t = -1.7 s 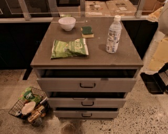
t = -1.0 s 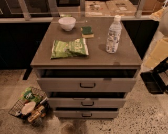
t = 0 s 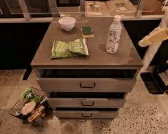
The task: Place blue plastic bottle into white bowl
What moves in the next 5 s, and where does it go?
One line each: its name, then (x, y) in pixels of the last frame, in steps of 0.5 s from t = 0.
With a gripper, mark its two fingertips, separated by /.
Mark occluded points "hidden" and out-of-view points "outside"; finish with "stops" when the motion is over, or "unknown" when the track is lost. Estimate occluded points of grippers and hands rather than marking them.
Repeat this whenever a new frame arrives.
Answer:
clear plastic bottle with white cap: (114, 36) (114, 36) (114, 36) (114, 36) (114, 36) (114, 36) (114, 36) (111, 37) (110, 37) (109, 37) (107, 31)
robot gripper: (140, 44)/(166, 9) (134, 34)/(159, 11) (132, 31)/(155, 11) (123, 36)/(144, 19) (116, 39)/(136, 24) (110, 41)/(129, 26) (105, 43)/(121, 28) (105, 39)/(115, 31) (105, 38)/(112, 32) (104, 39)/(111, 32) (102, 32)/(109, 26)

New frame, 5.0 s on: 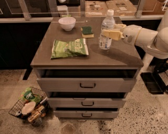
clear plastic bottle with white cap: (107, 31) (102, 15) (91, 7) (79, 3) (70, 1) (67, 2) (65, 4) (64, 6) (64, 9) (64, 11) (65, 12)
robot gripper: (102, 32)/(109, 26) (97, 15)/(104, 10) (86, 5)/(93, 2) (74, 1)/(80, 0) (65, 0)/(70, 0) (63, 3)/(68, 1) (60, 5)/(66, 2) (58, 7)/(65, 3) (59, 10)/(65, 6) (59, 12)/(65, 8) (59, 13)/(65, 9)

